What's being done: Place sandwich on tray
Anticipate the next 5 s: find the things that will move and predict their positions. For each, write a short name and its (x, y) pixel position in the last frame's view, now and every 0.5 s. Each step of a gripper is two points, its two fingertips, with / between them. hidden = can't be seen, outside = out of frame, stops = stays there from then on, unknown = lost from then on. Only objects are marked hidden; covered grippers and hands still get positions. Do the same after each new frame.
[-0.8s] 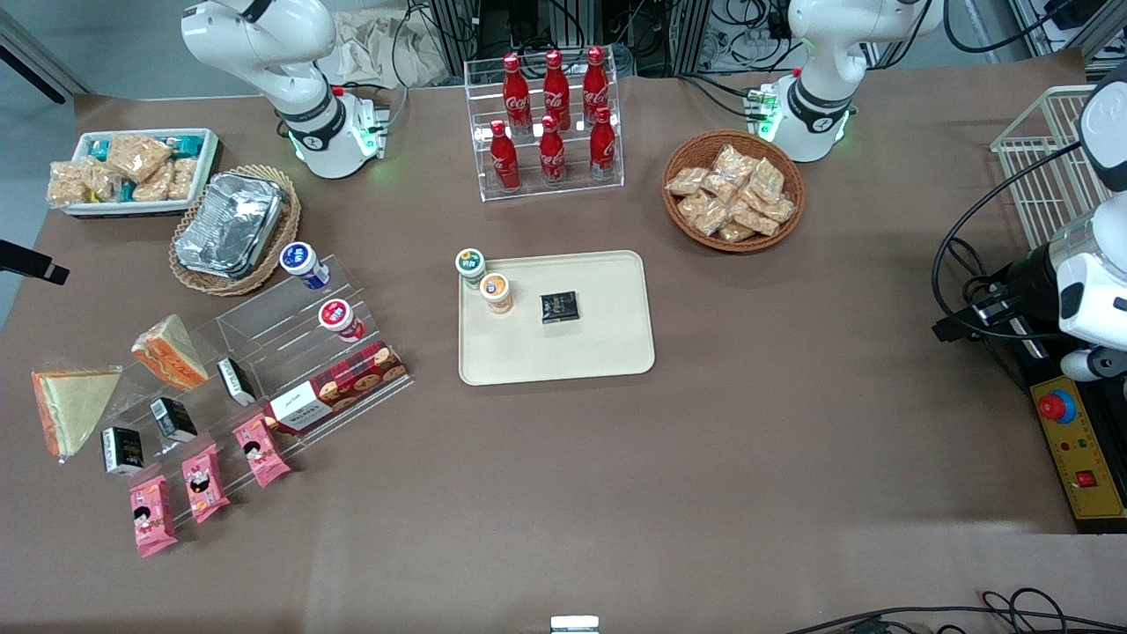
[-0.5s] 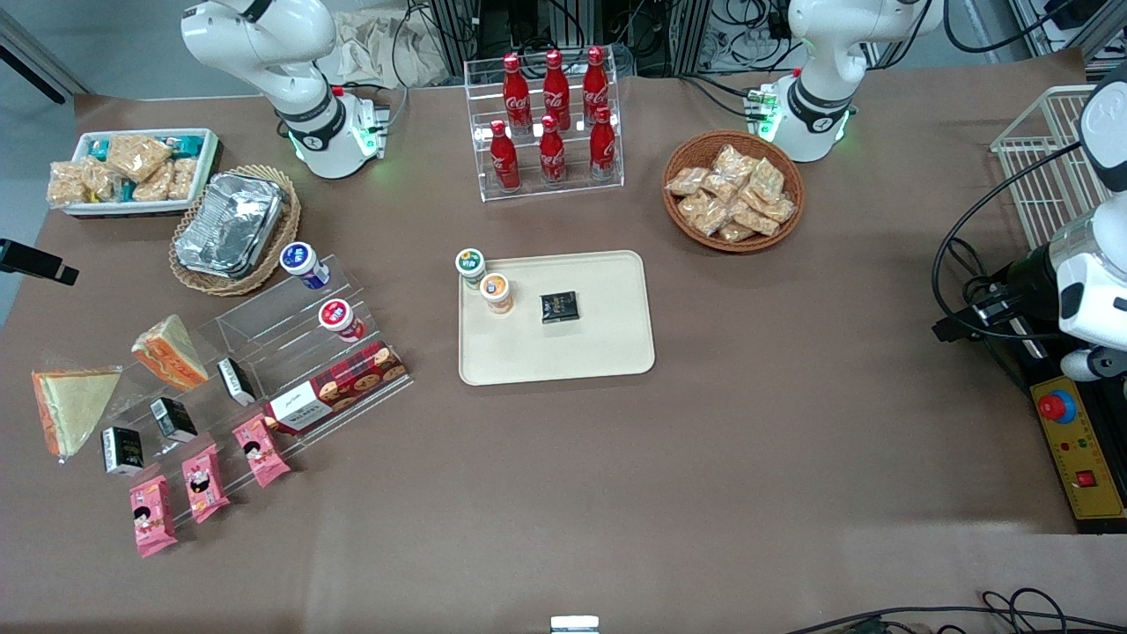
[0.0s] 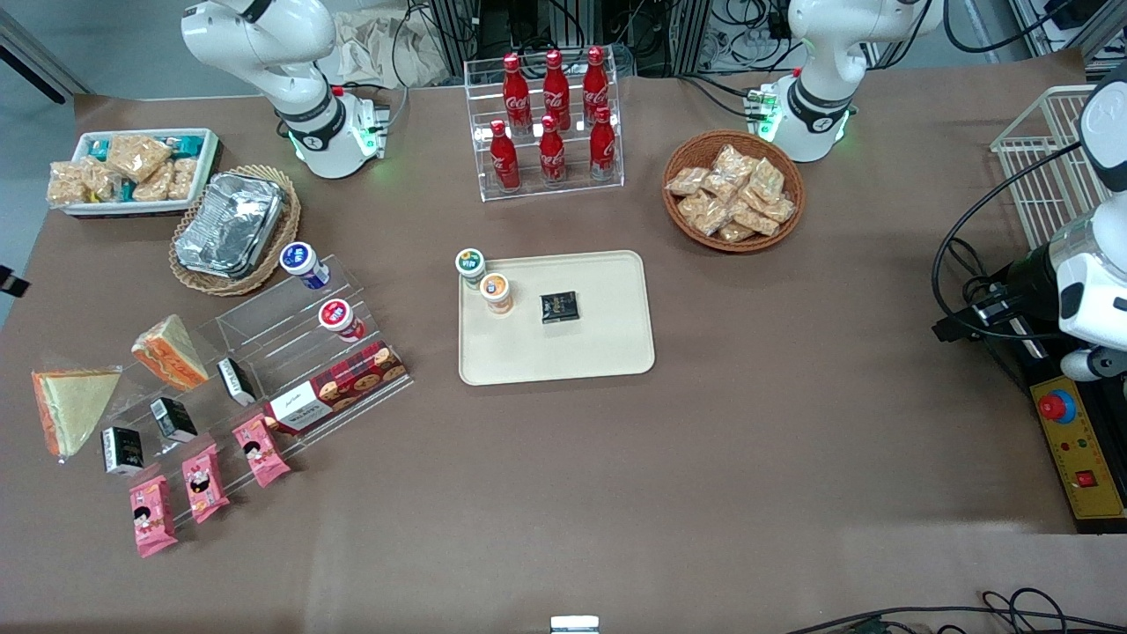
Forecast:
wrapped triangular sandwich: (70, 407) (70, 407) (70, 407) (70, 407) (71, 402) (72, 397) (69, 388) (86, 362) (202, 344) (394, 322) (524, 323)
gripper: outside/(26, 290) outside/(4, 320) (10, 346)/(57, 359) (33, 366)/(79, 377) (48, 373)/(90, 383) (66, 378)/(88, 383) (67, 363)/(78, 364) (69, 333)/(79, 332) (178, 316)/(188, 311) (374, 295)/(380, 287) (503, 314)/(506, 307)

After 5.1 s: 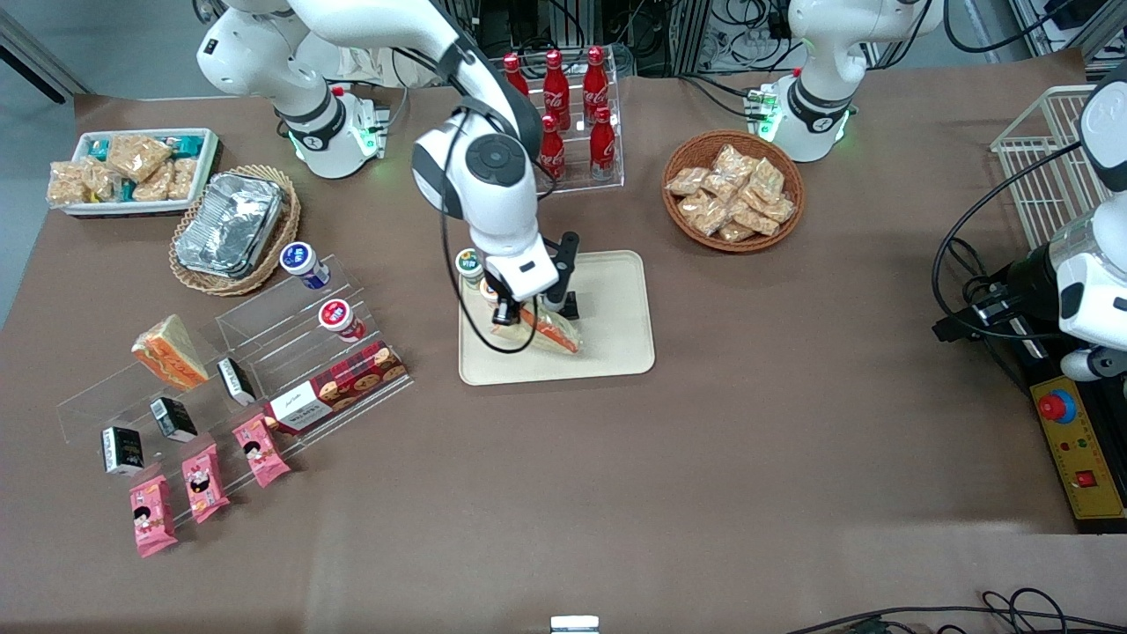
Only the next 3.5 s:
gripper: (515, 321)/(517, 314) (534, 329)/(533, 322) (534, 344)/(534, 338) (534, 357)/(532, 327) (468, 358)/(477, 308) (343, 338)/(380, 290) (160, 331)/(215, 304) (84, 292)/(146, 278)

